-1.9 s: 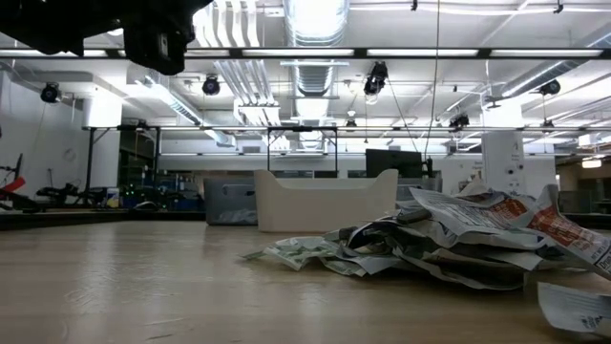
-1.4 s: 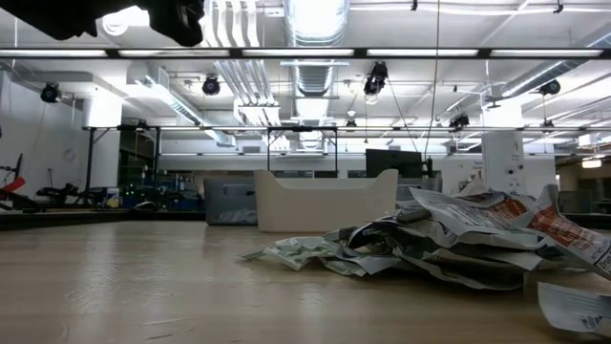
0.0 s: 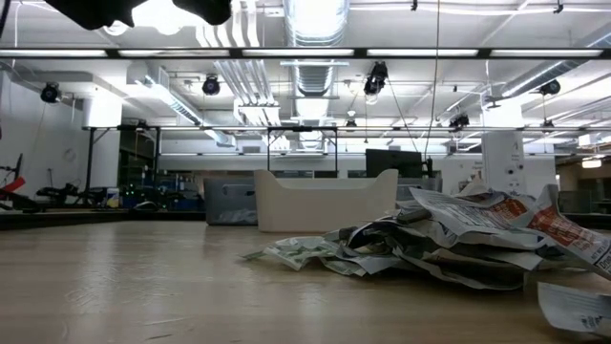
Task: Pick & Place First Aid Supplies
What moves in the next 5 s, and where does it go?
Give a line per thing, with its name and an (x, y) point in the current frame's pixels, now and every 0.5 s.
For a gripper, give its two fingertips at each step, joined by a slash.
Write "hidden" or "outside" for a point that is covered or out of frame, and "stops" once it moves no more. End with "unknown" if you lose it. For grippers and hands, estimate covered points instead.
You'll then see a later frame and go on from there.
robot's left gripper: outside outside outside outside outside (275, 81)/(275, 81) (247, 144)/(247, 144) (248, 176)/(248, 176) (252, 190)/(252, 190) (231, 189)/(241, 189) (239, 148)/(254, 144)
robot's right gripper: outside outside outside outside outside (352, 40)/(356, 47) (411, 56)/(411, 57) (450, 56)/(450, 56) (455, 60)/(455, 60) (459, 58)/(459, 58) (464, 58)/(464, 58)

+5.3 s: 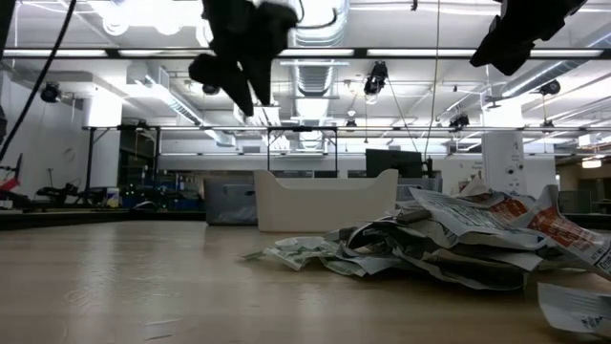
small white sachet: (315, 243) (315, 243) (315, 243) (315, 243) (315, 243) (315, 243) (294, 241) (285, 240) stops
green and white packet: (294, 253) (294, 253) (294, 253) (293, 255) (293, 255) (293, 255) (268, 248) (259, 247) (259, 247) (256, 245) (253, 245)
thin pale green packet: (265, 253) (265, 253) (265, 253) (264, 253) (264, 253) (262, 253) (251, 249) (242, 246) (242, 246) (237, 244) (233, 243)
robot's left gripper: (251, 114)/(266, 105) (325, 89)/(343, 61) (307, 196)/(327, 188) (300, 233)/(321, 231) (305, 228)/(327, 225) (302, 230)/(324, 227) (254, 274)/(277, 283) (259, 228)/(283, 233) (259, 228)/(283, 232) (247, 243)/(270, 248) (242, 240)/(268, 243)
robot's right gripper: (474, 65)/(474, 65) (475, 80)/(475, 80) (474, 84)/(474, 84) (474, 84)/(474, 84) (473, 83)/(473, 83) (467, 76)/(467, 77) stops

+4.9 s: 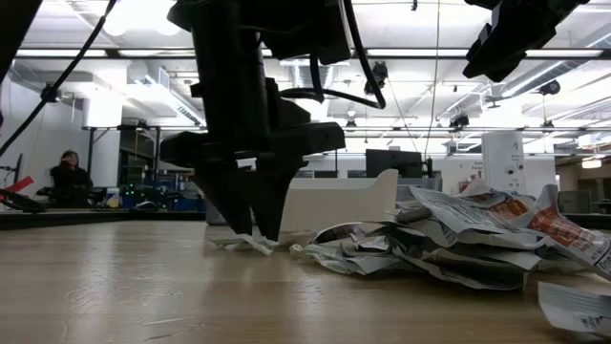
small white sachet: (283, 239) (282, 239) (281, 239) (280, 238) (273, 237) (264, 237) (278, 207) (320, 134) (362, 61) (384, 23) (375, 33)
thin pale green packet: (234, 243) (232, 243) (229, 244) (228, 245) (228, 245) (225, 245) (220, 245) stops
robot's left gripper: (243, 242)/(269, 246) (243, 237)/(270, 240) (237, 214)/(263, 216) (246, 229)/(273, 229) (238, 248)/(263, 247) (239, 259)/(240, 259) (267, 173)/(267, 173) (346, 44)/(346, 44) (366, 31)/(366, 31) (364, 33)/(364, 33) (353, 42)/(353, 42)
robot's right gripper: (467, 76)/(466, 76) (466, 76)/(466, 76) (466, 76)/(466, 76) (466, 76)/(466, 76) (466, 76)/(466, 76) (466, 76)/(466, 76) (466, 76)/(466, 76) (464, 74)/(464, 74) (460, 70)/(460, 70) (408, 5)/(408, 5) (411, 12)/(411, 14)

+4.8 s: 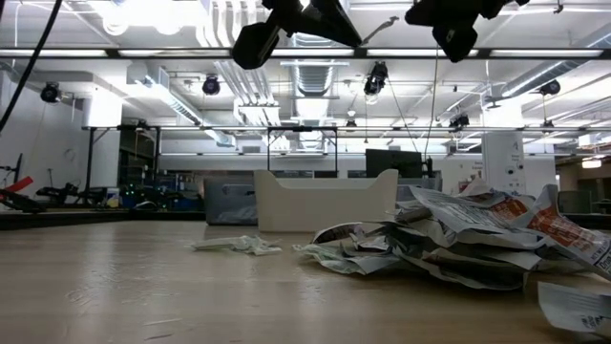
small white sachet: (379, 30) (371, 36) (364, 44) (366, 48) (365, 58) (372, 84) hidden hidden hidden hidden hidden
robot's left gripper: (357, 39)/(357, 39) (349, 42)/(349, 42) (344, 47)/(344, 47) (346, 44)/(346, 44) (346, 45)/(346, 45) (342, 49)/(350, 42) (300, 80)/(318, 73) (233, 110)/(250, 109) (209, 108)/(224, 106) (204, 116)/(219, 113) (219, 127)/(231, 124)
robot's right gripper: (407, 20)/(407, 21) (403, 7)/(401, 24) (375, 19)/(377, 50) (364, 42)/(368, 69) (365, 53)/(366, 54) (369, 64)/(369, 64) (385, 116)/(385, 116) (389, 136)/(389, 136) (387, 177)/(387, 177) (388, 183)/(388, 183) (385, 179)/(388, 181)

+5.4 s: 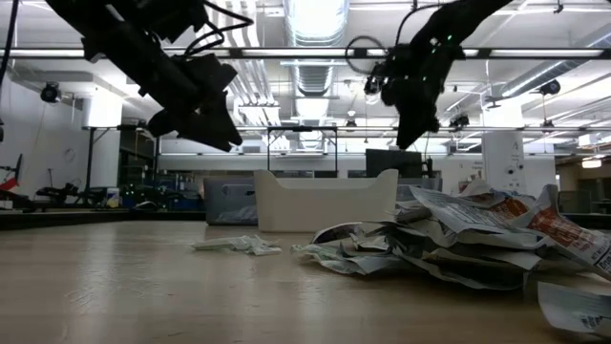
robot's left gripper: (230, 145)/(241, 140) (232, 141)/(241, 135) (230, 136)/(239, 127) (228, 136)/(237, 127) (223, 141)/(230, 133) (218, 136)/(223, 128) (219, 122)/(223, 114) stops
robot's right gripper: (398, 146)/(400, 149) (415, 87)/(415, 91) (470, 64)/(465, 71) (535, 71)/(526, 79) (484, 116)/(477, 124) (483, 158)/(476, 167) (485, 211)/(475, 217) (489, 268)/(481, 265) (474, 240)/(474, 240) (494, 254)/(494, 254) (500, 240)/(500, 240)

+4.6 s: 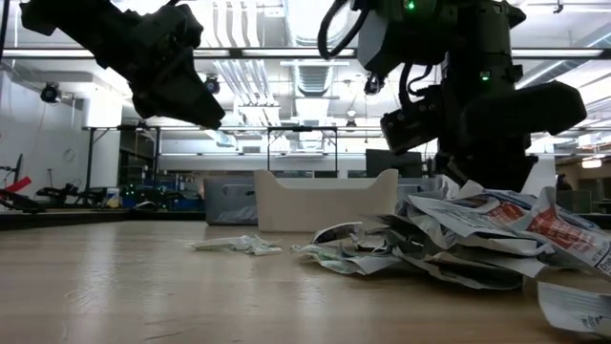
flat white wrapped bandage: hidden hidden hidden hidden hidden hidden hidden (465, 155) (349, 26) (318, 36) (319, 49)
robot's left gripper: (219, 122)/(224, 113) (219, 122)/(224, 113) (219, 122)/(224, 113) (220, 121)/(224, 113) (219, 123)/(223, 115) (220, 131)/(225, 122) (227, 121)/(231, 109) (247, 70)/(249, 48) (254, 37)/(254, 9) (281, 17)/outside (298, 31)/(303, 6)
robot's right gripper: (498, 254)/(498, 254) (504, 242)/(503, 242) (514, 247)/(504, 243) (514, 219)/(503, 219) (552, 239)/(536, 239) (560, 257)/(548, 254) (555, 256)/(554, 256) (484, 177)/(484, 177) (354, 46)/(354, 47) (319, 52)/(319, 52) (330, 67)/(331, 67)

